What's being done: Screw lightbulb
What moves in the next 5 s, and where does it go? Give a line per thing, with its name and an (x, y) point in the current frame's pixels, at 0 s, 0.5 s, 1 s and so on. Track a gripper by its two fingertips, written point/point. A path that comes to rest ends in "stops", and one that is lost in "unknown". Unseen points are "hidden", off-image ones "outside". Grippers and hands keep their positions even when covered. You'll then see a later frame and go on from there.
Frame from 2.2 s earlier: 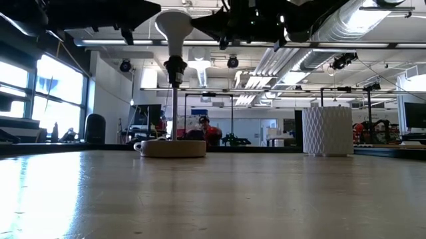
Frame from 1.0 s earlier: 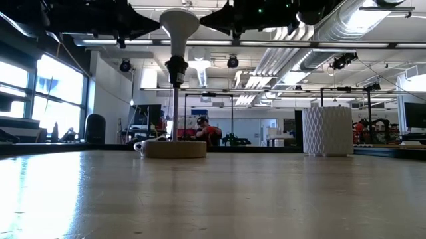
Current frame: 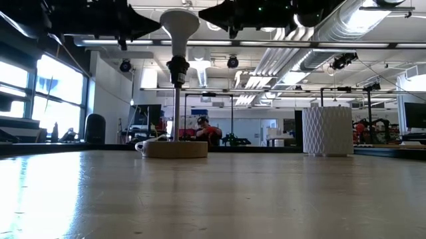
robot's left gripper: (162, 28)/(162, 28) (171, 5)/(171, 5) (168, 38)/(168, 38) (166, 21)/(166, 21) (164, 10)/(164, 10) (168, 6)/(168, 6) (161, 19)/(161, 19) (170, 17)/(170, 17) (166, 22)/(166, 22) (169, 16)/(169, 16) (167, 27)/(167, 27)
robot's right gripper: (200, 15)/(200, 15) (202, 32)/(202, 32) (212, 33)/(212, 33) (201, 25)/(201, 25) (208, 31)/(208, 31) (203, 22)/(203, 22) (214, 23)/(214, 23) (206, 28)/(206, 28) (215, 30)/(215, 30) (208, 23)/(208, 23) (212, 27)/(212, 27)

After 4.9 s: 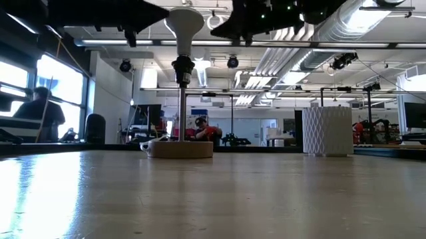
robot's left gripper: (170, 12)/(170, 12) (165, 19)/(165, 19) (166, 19)/(166, 19) (164, 30)/(164, 30) (173, 6)/(173, 6) (170, 28)/(170, 28) (175, 9)/(175, 9) (173, 38)/(173, 38) (169, 58)/(169, 58) (178, 63)/(178, 63) (180, 51)/(180, 51)
robot's right gripper: (212, 35)/(212, 35) (207, 18)/(207, 18) (211, 39)/(211, 39) (209, 11)/(209, 11) (216, 39)/(216, 39) (212, 12)/(212, 12) (213, 37)/(213, 37) (217, 59)/(218, 62) (191, 49)/(192, 57) (186, 48)/(187, 52) (186, 43)/(187, 47)

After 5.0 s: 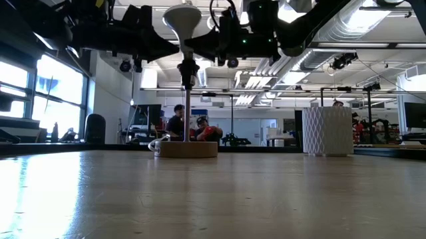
white light bulb: (183, 29) (196, 29) (198, 28) (202, 18) (220, 9) (253, 16) (242, 88) (225, 104) (208, 119) (195, 132) (199, 134)
robot's left gripper: (180, 51)/(180, 51) (183, 37)/(183, 37) (189, 38)/(189, 38) (189, 43)/(189, 43) (181, 43)/(181, 43) (164, 46)/(164, 46) (181, 53)/(181, 53) (187, 53)/(187, 53) (178, 55)/(178, 55) (177, 58)/(177, 58) (176, 60)/(176, 60)
robot's right gripper: (186, 43)/(187, 47) (186, 42)/(187, 46) (185, 40)/(186, 44) (184, 30)/(185, 35) (205, 0)/(206, 5) (255, 27)/(252, 34) (243, 107)/(242, 113) (214, 130)/(217, 134) (209, 138)/(213, 143) (203, 128)/(206, 136) (229, 116)/(230, 124)

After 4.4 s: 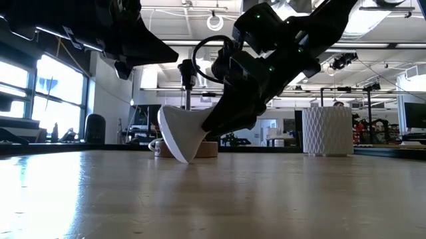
white light bulb: (194, 131) (198, 134) (203, 136) (208, 138) (214, 138) stops
robot's left gripper: (177, 58)/(177, 58) (176, 61)/(176, 61) (162, 26)/(162, 26) (116, 2)/(116, 2) (106, 14)/(106, 14) (116, 45)/(116, 45) (117, 56)/(117, 56) (116, 77)/(116, 77) (116, 76)/(116, 76) (114, 51)/(114, 51) (114, 54)/(114, 54)
robot's right gripper: (204, 129)/(206, 136) (220, 126)/(222, 134) (272, 45)/(263, 56) (324, 29)/(315, 42) (349, 19)/(344, 24) (360, 21)/(360, 21) (348, 38)/(348, 38) (336, 70)/(336, 70) (336, 70)/(336, 70) (340, 57)/(340, 57) (340, 58)/(340, 58)

